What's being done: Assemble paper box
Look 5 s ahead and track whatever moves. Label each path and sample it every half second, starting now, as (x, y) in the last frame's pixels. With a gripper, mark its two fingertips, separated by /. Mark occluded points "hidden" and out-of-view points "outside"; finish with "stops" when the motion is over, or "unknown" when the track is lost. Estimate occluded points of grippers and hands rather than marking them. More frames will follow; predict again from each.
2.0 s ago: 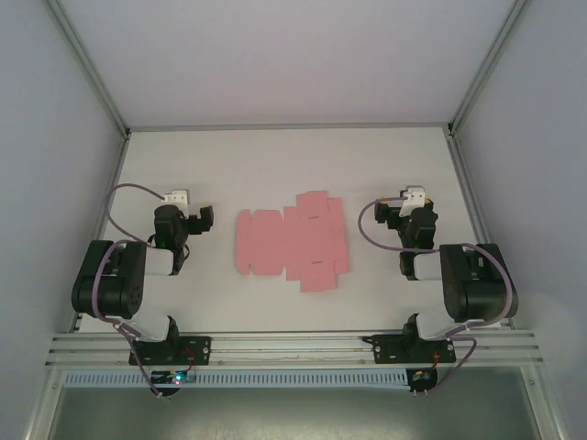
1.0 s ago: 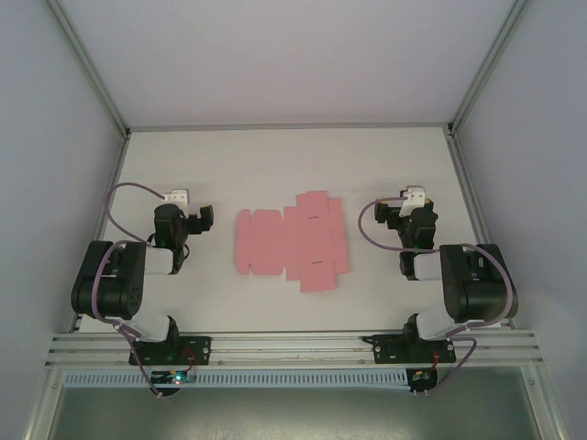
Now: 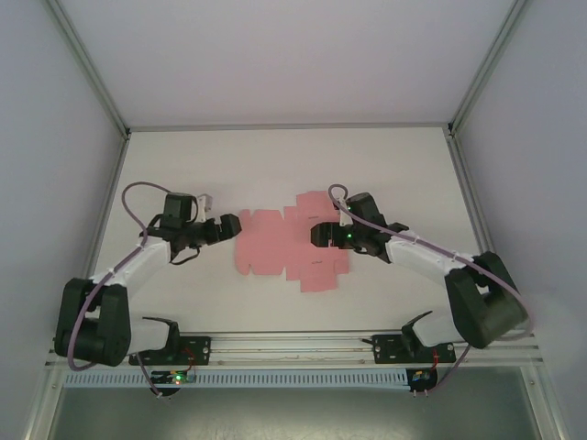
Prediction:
pink paper box: (293, 241) (295, 238) (296, 229) (299, 183) (290, 180) (289, 184) (303, 231) (310, 259) (308, 257) (306, 254) (301, 248)
robot's left gripper: (215, 233)/(239, 224) (242, 242)/(262, 236) (266, 223)/(267, 223) (256, 198)/(256, 198) (245, 201)/(245, 201) (231, 197)/(242, 202) (195, 195)/(225, 191) (213, 202)/(244, 197) (216, 203)/(247, 197) (216, 205)/(246, 199) (229, 197)/(255, 190)
robot's right gripper: (312, 233)/(333, 233) (316, 238)/(334, 240) (319, 228)/(341, 229) (360, 207)/(377, 203) (353, 194)/(357, 189) (347, 190)/(347, 189) (339, 212)/(340, 212) (326, 217)/(326, 216) (319, 212)/(319, 211) (317, 209)/(317, 209) (312, 204)/(312, 203)

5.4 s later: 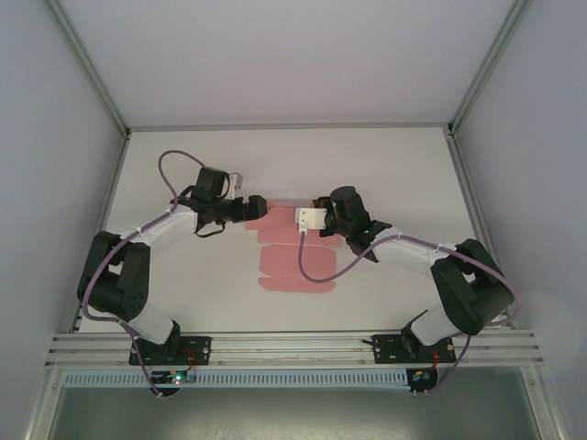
pink paper box: (298, 244) (298, 246) (299, 246) (302, 243) (301, 245) (300, 240) (299, 237) (301, 238) (305, 244) (307, 250) (307, 253)
robot's left gripper: (240, 212)/(266, 207) (248, 213)/(275, 211) (254, 217)/(280, 209) (231, 204)/(256, 202) (253, 226)/(264, 224) (262, 224)/(268, 223) (267, 223)/(270, 223) (275, 224)/(276, 224) (285, 230)/(286, 231) (290, 239)/(290, 239) (269, 224)/(295, 240)
robot's right gripper: (312, 204)/(312, 203) (312, 207)/(312, 206) (316, 209)/(316, 208) (322, 210)/(322, 209) (325, 206)/(325, 205) (325, 205)/(326, 205) (328, 202)/(328, 202) (330, 204)/(330, 203) (325, 210)/(325, 210) stops

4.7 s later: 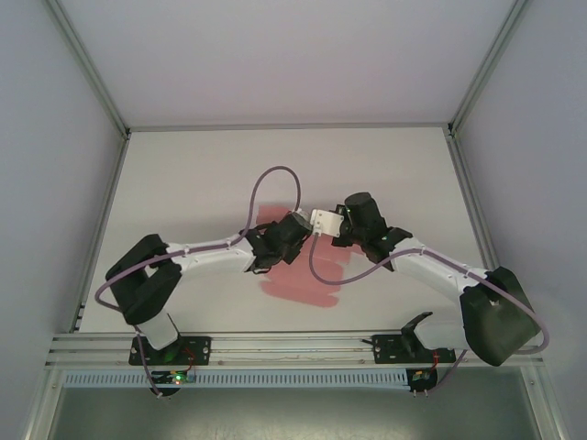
pink paper box: (307, 252) (306, 253) (304, 248) (303, 242) (301, 240) (302, 241) (303, 241) (304, 242) (304, 242) (302, 240) (302, 237)
robot's left gripper: (290, 234)/(294, 237) (251, 207)/(283, 220) (201, 202)/(232, 194) (215, 203)/(244, 197) (214, 196)/(242, 189) (238, 199)/(260, 196) (254, 216)/(269, 215) (265, 223)/(276, 225) (275, 222)/(283, 225) (278, 217)/(287, 222) (278, 212)/(286, 215)
robot's right gripper: (326, 216)/(327, 216) (325, 217)/(325, 216) (322, 219)/(322, 218) (316, 209)/(316, 209) stops

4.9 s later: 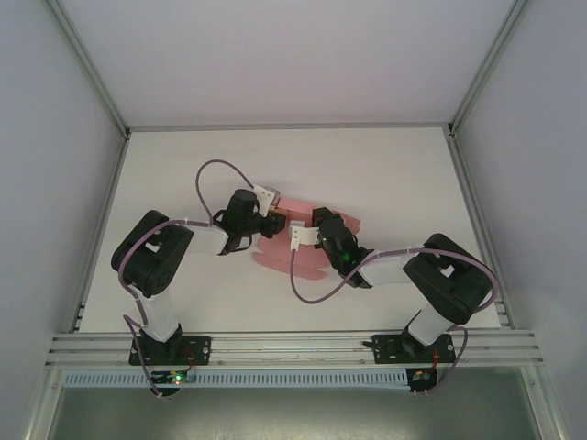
pink paper box: (302, 237) (303, 237) (303, 238) (302, 239) (295, 235) (289, 231) (290, 233) (291, 232) (292, 231) (293, 230) (297, 225)
robot's left gripper: (278, 212)/(286, 216) (283, 208)/(285, 209) (283, 209)/(286, 210) (281, 210)/(284, 210) (283, 212)/(285, 212) (272, 199)/(274, 199) (270, 208)/(272, 209) (273, 205)/(275, 205) (275, 205)/(277, 205) stops
robot's right gripper: (314, 210)/(314, 210) (313, 211)/(313, 211) (315, 215)/(315, 214) (316, 215)/(316, 214) (315, 213)/(315, 212) (308, 227)/(321, 193) (324, 203)/(349, 173) (324, 214)/(329, 206) (326, 214)/(327, 212) (310, 205)/(312, 204) (309, 193)/(313, 191)

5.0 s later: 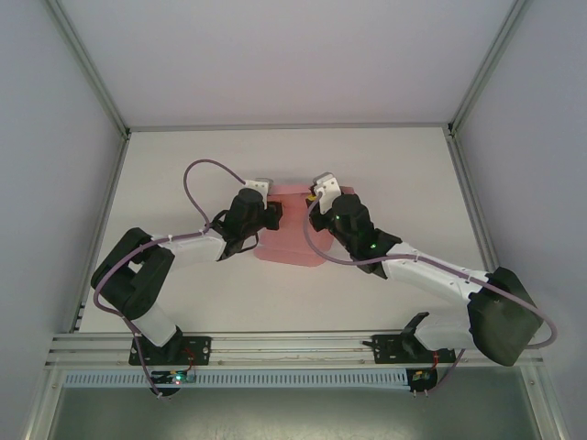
robot's right gripper: (309, 193)/(313, 191) (329, 212)/(342, 206) (367, 229)/(373, 228) (353, 220)/(356, 220) (341, 211)/(343, 210) (334, 210)/(339, 207) (326, 211)/(331, 208) (330, 208)/(341, 202) (371, 205)/(408, 195) (354, 213)/(378, 200) (324, 228)/(338, 213)

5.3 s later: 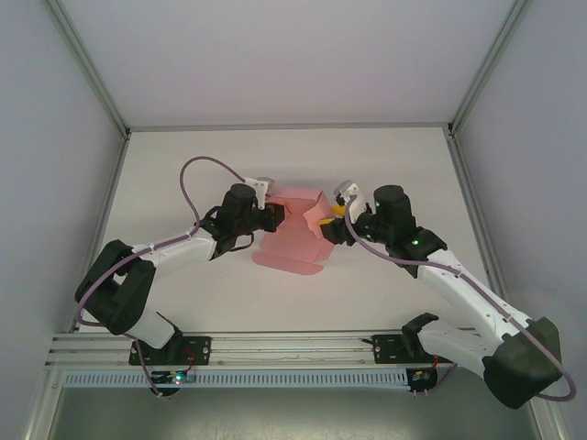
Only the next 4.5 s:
pink paper box: (295, 230) (305, 222) (314, 213) (321, 206) (321, 206) (318, 207) (314, 210) (311, 213) (307, 216) (306, 216)
robot's left gripper: (284, 208)/(286, 208) (279, 208)/(281, 208) (284, 206)/(286, 206) (287, 207)/(289, 206) (287, 207)/(288, 206) (281, 206)/(282, 205) (276, 208)/(278, 208) (273, 202)/(275, 202) (276, 205)/(278, 205) (277, 206)/(278, 206)
robot's right gripper: (319, 221)/(331, 208) (324, 199)/(326, 197) (338, 181)/(339, 181) (343, 178)/(343, 178) (345, 178)/(345, 178) (341, 179)/(341, 179) (313, 180)/(333, 175) (327, 189)/(359, 176) (327, 195)/(345, 181) (319, 193)/(331, 183)

